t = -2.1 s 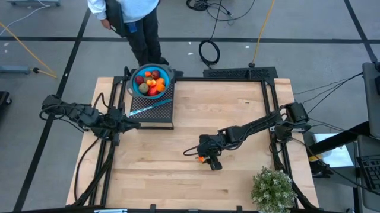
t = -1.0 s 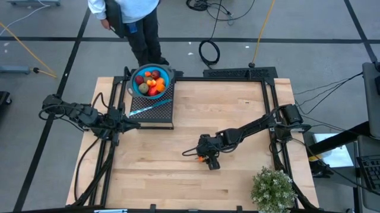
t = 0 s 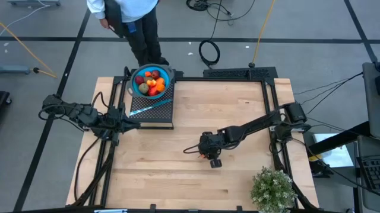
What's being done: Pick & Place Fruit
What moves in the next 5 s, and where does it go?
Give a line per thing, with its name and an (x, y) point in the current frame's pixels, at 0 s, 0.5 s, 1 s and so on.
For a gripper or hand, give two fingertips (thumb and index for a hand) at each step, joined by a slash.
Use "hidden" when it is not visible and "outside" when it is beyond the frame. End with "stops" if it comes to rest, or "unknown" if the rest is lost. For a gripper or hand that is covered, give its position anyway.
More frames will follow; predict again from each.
small orange fruit: (204, 155) (199, 147) (195, 139) (190, 131) (191, 130) (189, 127) (186, 122) (183, 119) (180, 117) stops
robot's left gripper: (141, 125)/(141, 126) (141, 125)/(141, 126) (149, 129)/(148, 130) (156, 131)/(156, 132) (161, 133)/(161, 134) (165, 131)/(164, 133) (167, 119)/(166, 124) (167, 113)/(167, 118) (173, 112)/(172, 117) (178, 112)/(177, 117) (182, 113)/(181, 118)
robot's right gripper: (203, 158)/(203, 154) (198, 147)/(197, 143) (188, 139)/(187, 135) (189, 134)/(187, 131) (191, 133)/(189, 131) (188, 130)/(186, 127) (185, 125)/(184, 121) (183, 120)/(182, 116) (179, 119)/(179, 114) stops

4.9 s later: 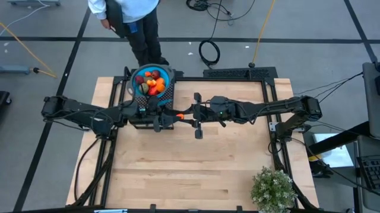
small orange fruit: (180, 117) (180, 117) (180, 117) (175, 118) (169, 117) (166, 115) (163, 108) (159, 97) (152, 84) (148, 77) (147, 77)
robot's left gripper: (182, 113)/(181, 118) (182, 114)/(182, 118) (182, 115)/(182, 117) (177, 116)/(177, 118) (170, 114)/(170, 116) (168, 113)/(168, 115) (165, 106)/(166, 108) (162, 96)/(164, 98) (156, 82)/(159, 84) (148, 74)/(151, 76) (146, 74)/(149, 76)
robot's right gripper: (178, 119)/(179, 114) (178, 119)/(178, 114) (179, 120)/(179, 114) (185, 121)/(186, 112) (198, 115)/(198, 110) (208, 116)/(208, 116) (226, 117)/(226, 117) (237, 120)/(237, 120) (241, 123)/(241, 123) stops

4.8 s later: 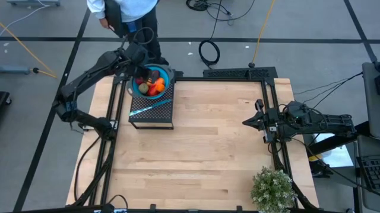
robot's left gripper: (148, 74)/(151, 76) (145, 75)/(148, 76) (145, 75)/(148, 76) (145, 75)/(148, 76) (144, 75)/(149, 77) (141, 79)/(146, 82) (142, 104)/(146, 109) (137, 119)/(141, 125) (130, 115)/(134, 121) (127, 113)/(132, 119) (128, 112)/(132, 117)

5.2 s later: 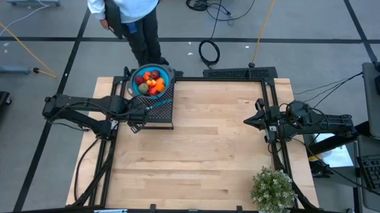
human hand on the left: (109, 26)/(109, 30) (109, 24)/(108, 27) (103, 16)/(102, 20) (86, 14)/(85, 18) (69, 12)/(69, 16) (68, 14)/(68, 18) (69, 17)/(70, 21) (70, 18)/(70, 22) (68, 17)/(68, 22) (65, 14)/(65, 19) (60, 10)/(62, 14)
robot's left gripper: (128, 112)/(133, 117) (130, 113)/(134, 118) (129, 109)/(133, 115) (127, 111)/(131, 117) (125, 108)/(129, 114) (124, 105)/(128, 111) (123, 102)/(127, 108) (129, 107)/(133, 112) (150, 115)/(153, 121) (168, 118)/(169, 122) (166, 119)/(166, 119)

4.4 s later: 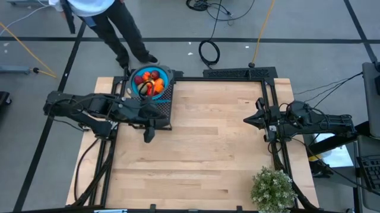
human hand on the left: (66, 15)/(66, 20) (61, 11)/(62, 15) (56, 6)/(59, 10) (53, 3)/(57, 7) (54, 3)/(59, 7) (49, 2)/(54, 6) (55, 3)/(59, 9) (58, 4)/(62, 9) (57, 3)/(61, 8) (58, 2)/(62, 7) (61, 1)/(65, 7)
robot's left gripper: (168, 117)/(169, 123) (168, 120)/(168, 120) (151, 110)/(151, 110) (143, 112)/(143, 112) (141, 115)/(141, 115) (145, 121)/(145, 121) (148, 124)/(148, 124) stops
robot's right gripper: (243, 120)/(243, 120) (243, 120)/(243, 120) (244, 119)/(244, 119) (245, 117)/(245, 117) (250, 118)/(250, 118) (250, 119)/(250, 119) (243, 122)/(243, 122) (239, 122)/(239, 122) stops

